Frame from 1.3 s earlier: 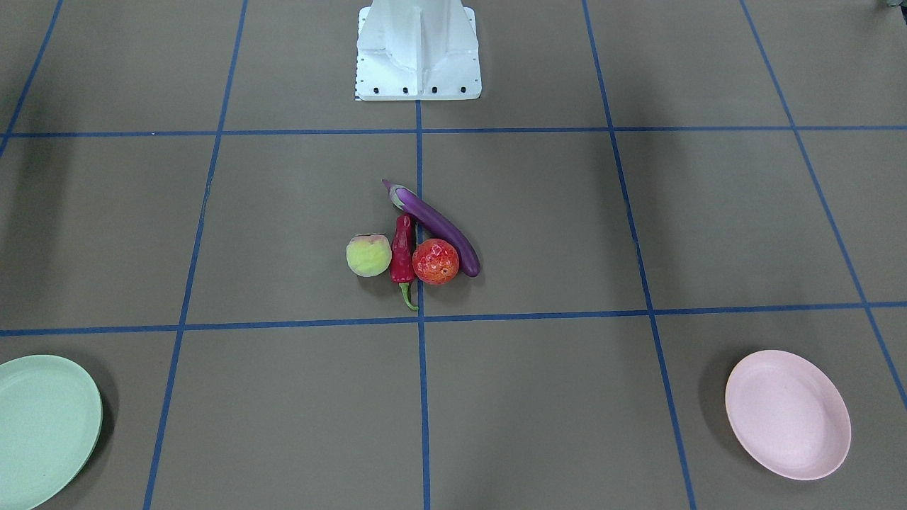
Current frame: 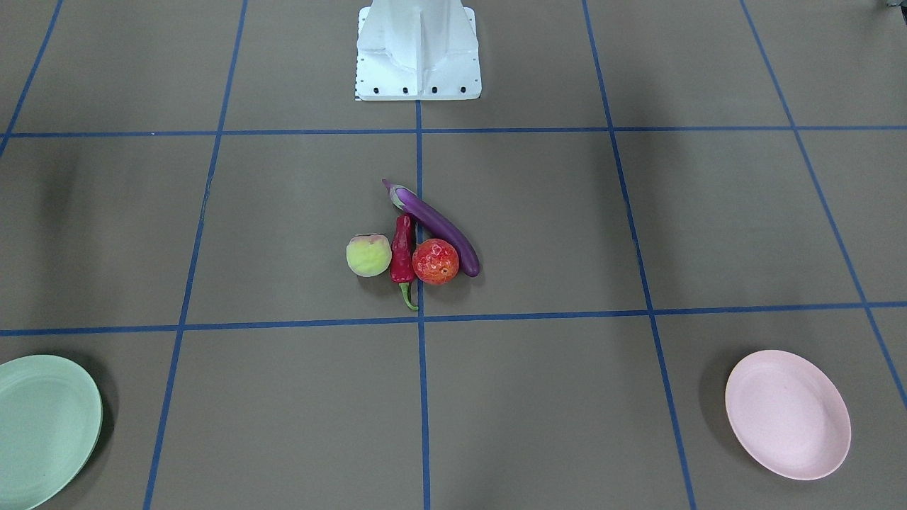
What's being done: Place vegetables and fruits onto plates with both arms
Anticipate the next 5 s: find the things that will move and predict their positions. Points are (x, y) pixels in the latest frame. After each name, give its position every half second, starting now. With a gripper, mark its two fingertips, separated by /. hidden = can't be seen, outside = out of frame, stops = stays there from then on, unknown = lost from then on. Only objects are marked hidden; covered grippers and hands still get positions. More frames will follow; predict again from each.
yellow-green peach: (368, 255) (368, 255) (368, 255) (368, 255) (368, 255) (368, 255) (362, 263) (355, 272) (277, 310) (155, 366) (33, 422)
robot's right gripper: outside (136, 246)/(78, 267) (301, 255)/(242, 271) (376, 246)/(321, 256) (389, 241)/(338, 250) (395, 242)/(344, 251) (392, 245)/(350, 253) (390, 251)/(349, 259) (312, 310)/(263, 320) (177, 386)/(123, 403) (55, 409)/(1, 428)

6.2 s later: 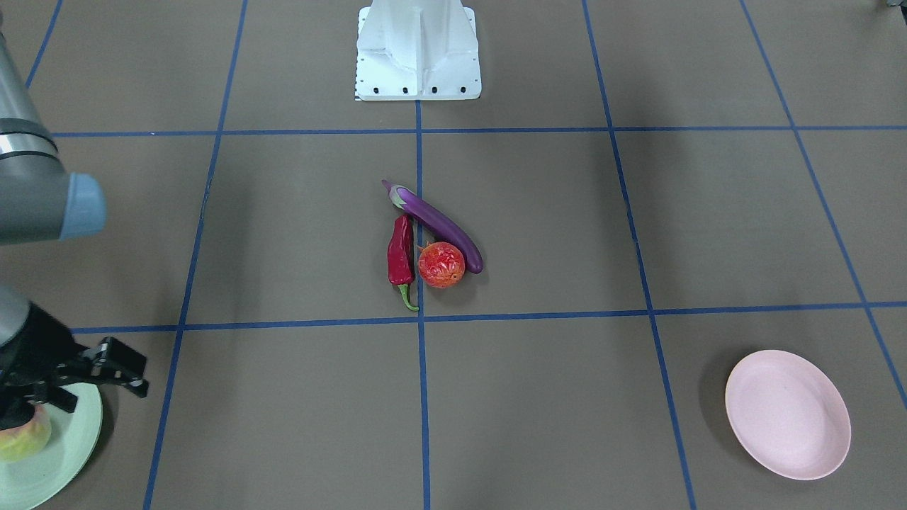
red pomegranate: (441, 265) (441, 265) (441, 265) (441, 265) (441, 265) (417, 287) (380, 321) (343, 356) (188, 394) (71, 417) (62, 404)
robot's right gripper: (141, 393)/(75, 407) (351, 341)/(291, 348) (447, 286)/(391, 291) (465, 264)/(413, 269) (466, 262)/(415, 267) (466, 263)/(424, 267) (468, 278)/(425, 283) (373, 347)/(321, 358) (186, 407)/(130, 426) (80, 406)/(23, 429) (55, 406)/outside

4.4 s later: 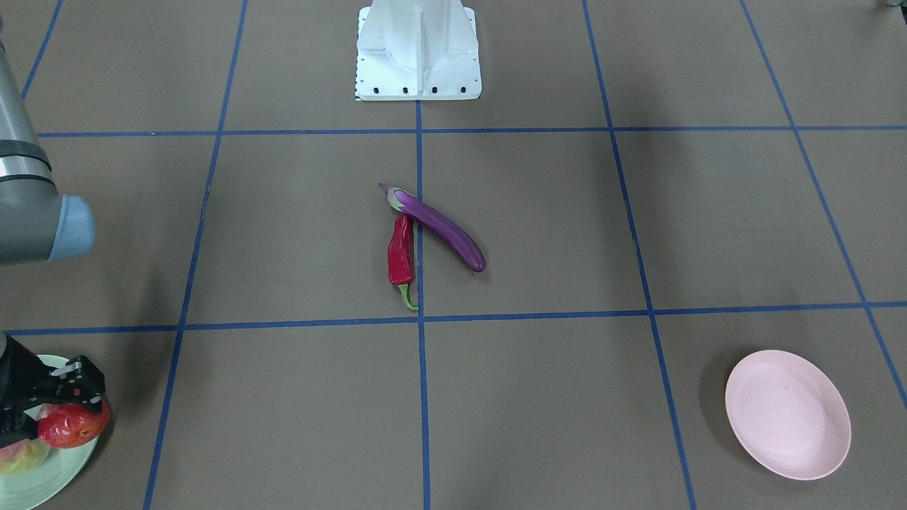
red pomegranate: (74, 421) (64, 408) (55, 394) (46, 381) stops
robot's left gripper: outside outside outside outside outside (885, 284)/(822, 276) (797, 279)/(738, 269) (621, 254)/(570, 256) (522, 241)/(480, 260) (484, 240)/(446, 264) (473, 248)/(455, 260)
robot's right gripper: (98, 409)/(42, 431) (57, 405)/(0, 428) (60, 405)/outside (20, 407)/outside outside outside outside stops

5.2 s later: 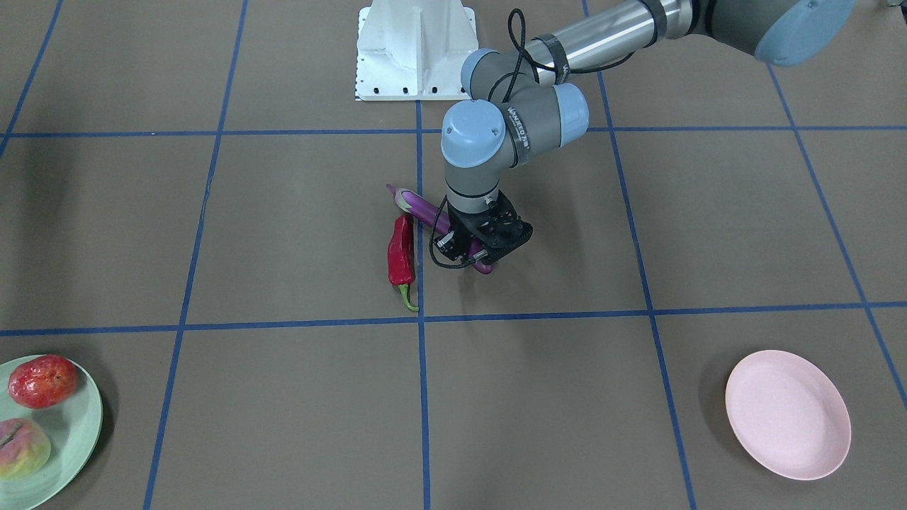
purple eggplant: (445, 228) (571, 272) (698, 316) (784, 346) hidden hidden hidden (795, 405) stops
red chili pepper: (401, 259) (401, 259) (401, 259) (401, 259) (401, 259) (401, 259) (401, 259) (401, 259) (401, 259) (401, 259) (422, 274)
robot's left gripper: (479, 250)/(462, 260) (538, 264)/(515, 271) (697, 337)/(670, 332) (804, 419)/(777, 406) (808, 446)/(778, 432) (810, 455)/(755, 430) (770, 435)/(702, 416) (601, 359)/(542, 365) (450, 287)/(395, 287) (421, 265)/(371, 263) (413, 266)/(380, 265)

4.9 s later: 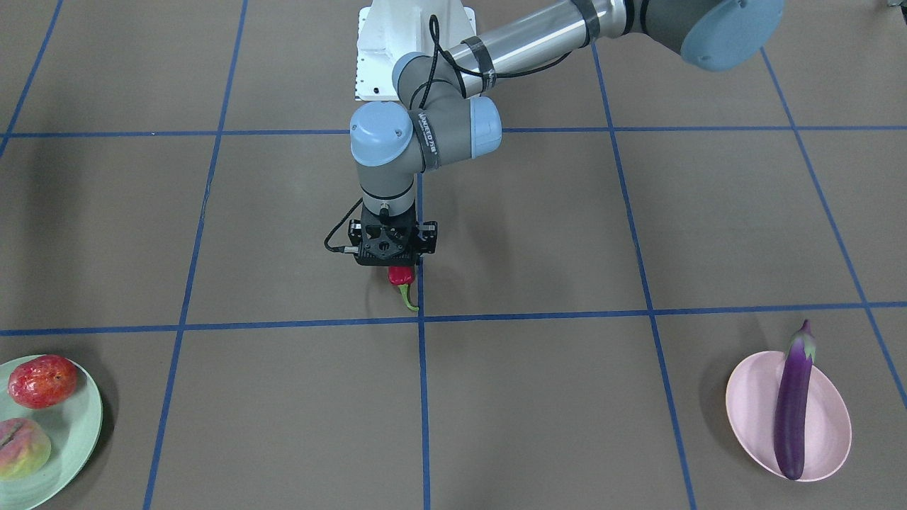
red chili pepper: (401, 259) (475, 311) (549, 362) (642, 404) (776, 426) (819, 433) stops
robot's left gripper: (416, 263)/(375, 261) (412, 278)/(392, 278) (476, 332)/(453, 329) (667, 419)/(642, 408) (812, 440)/(783, 429) (852, 442)/(788, 420) (848, 441)/(776, 415) outside/(844, 391) outside outside outside

